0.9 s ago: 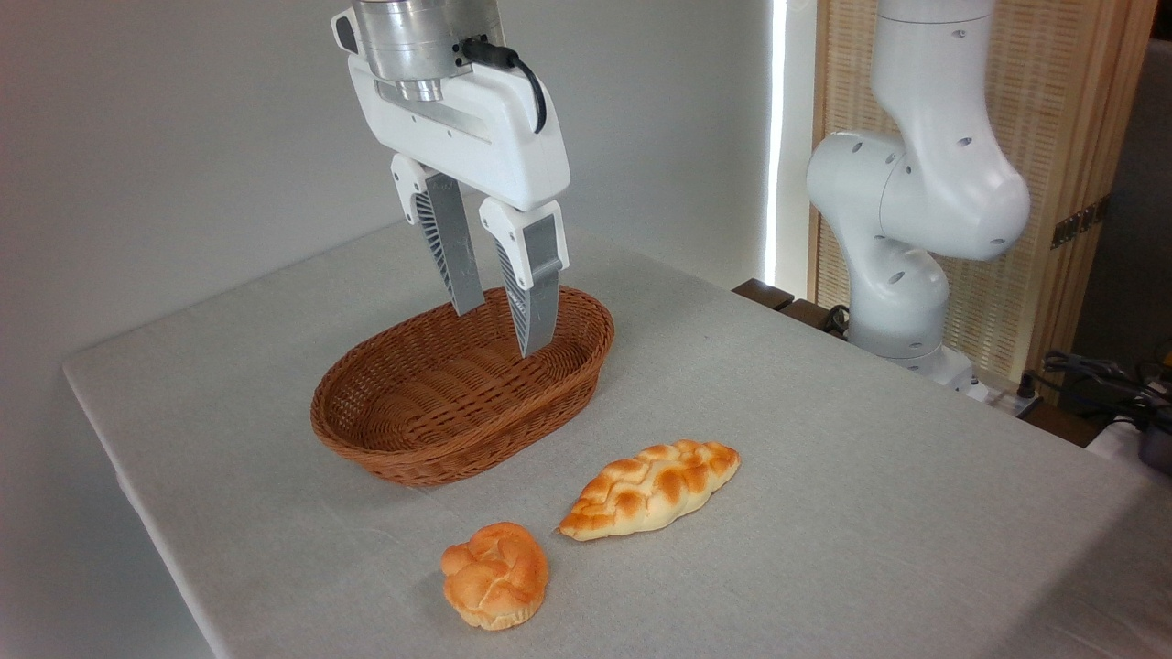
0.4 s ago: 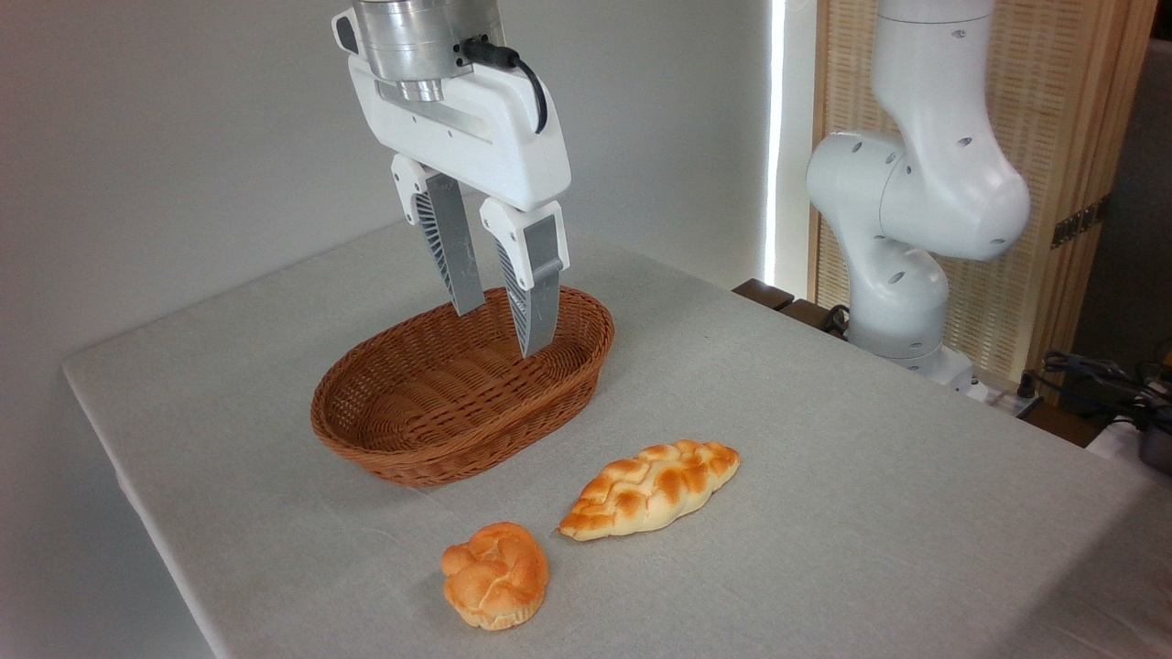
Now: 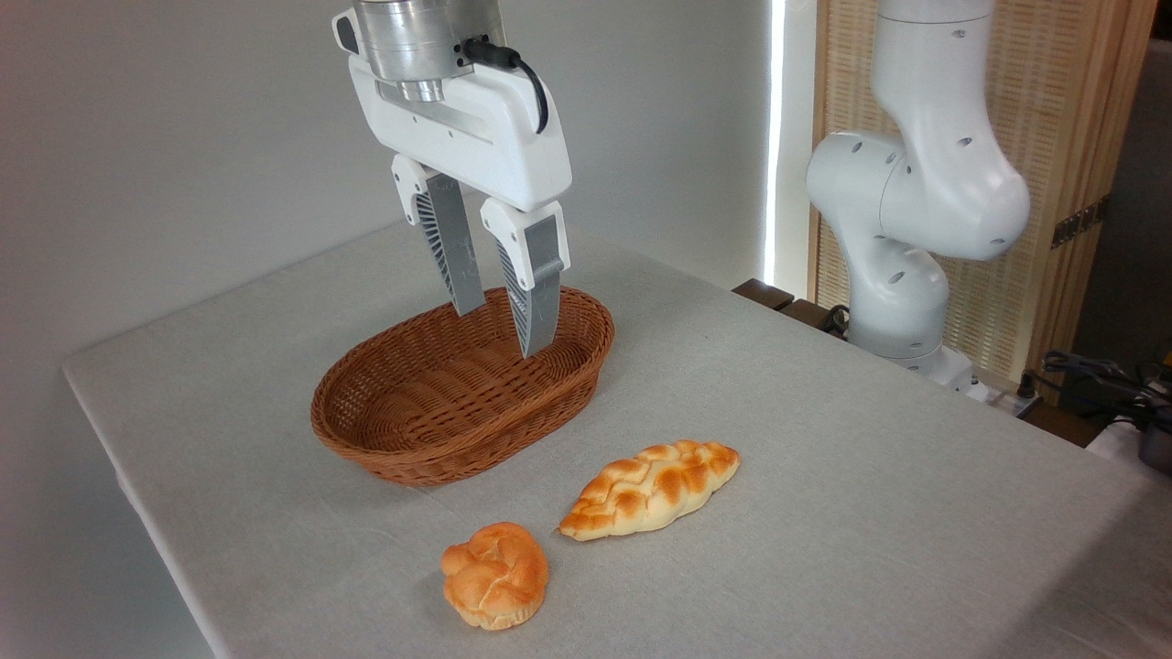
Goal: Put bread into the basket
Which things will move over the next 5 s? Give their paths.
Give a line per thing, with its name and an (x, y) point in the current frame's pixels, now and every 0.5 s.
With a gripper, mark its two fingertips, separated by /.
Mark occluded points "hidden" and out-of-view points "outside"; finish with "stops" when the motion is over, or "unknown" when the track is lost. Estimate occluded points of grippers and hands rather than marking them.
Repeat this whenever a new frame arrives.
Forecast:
round knotted bread roll: (494, 577) (494, 577) (494, 577) (494, 577) (487, 582) (488, 492) (488, 403) (489, 313) (516, 332) (521, 345) (524, 350)
robot gripper: (471, 308)/(537, 350) (471, 308)/(537, 351) (456, 419)/(520, 467) (476, 540)/(529, 591) (482, 566)/(535, 617) (485, 479)/(529, 519) (488, 392)/(524, 420) (491, 306)/(518, 322) (516, 321)/(544, 336) (515, 322)/(544, 331) (476, 293)/(522, 314)

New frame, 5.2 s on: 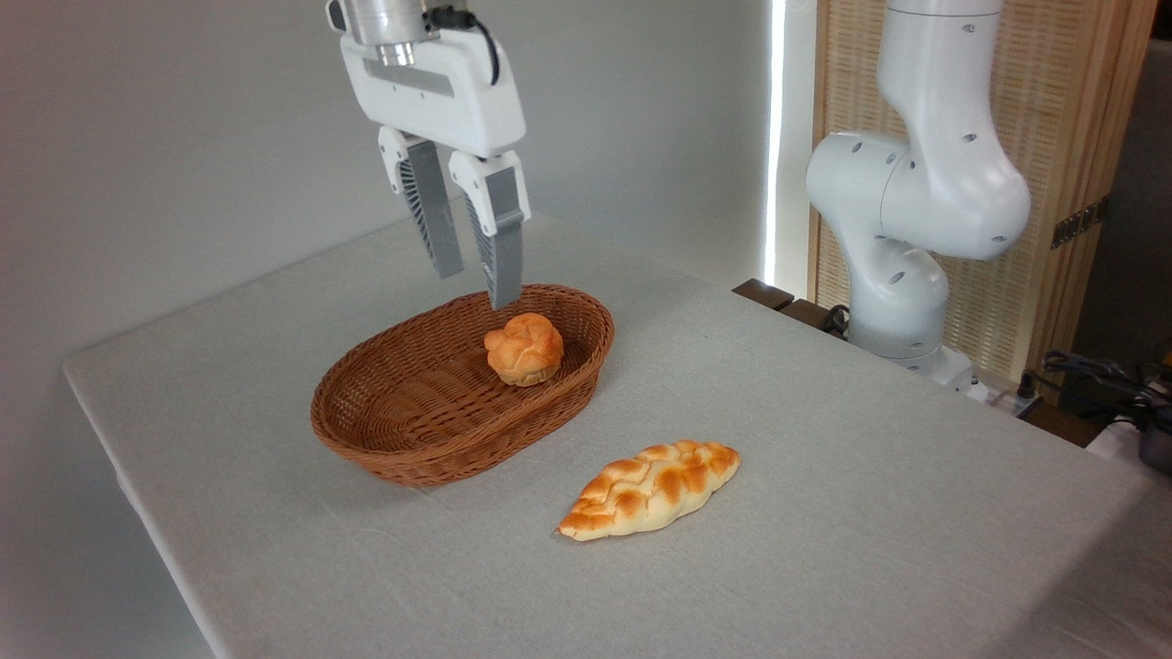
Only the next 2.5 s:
robot gripper: (451, 273)/(507, 304) (465, 260)/(525, 302) (454, 270)/(513, 314) (439, 282)/(500, 325) stops

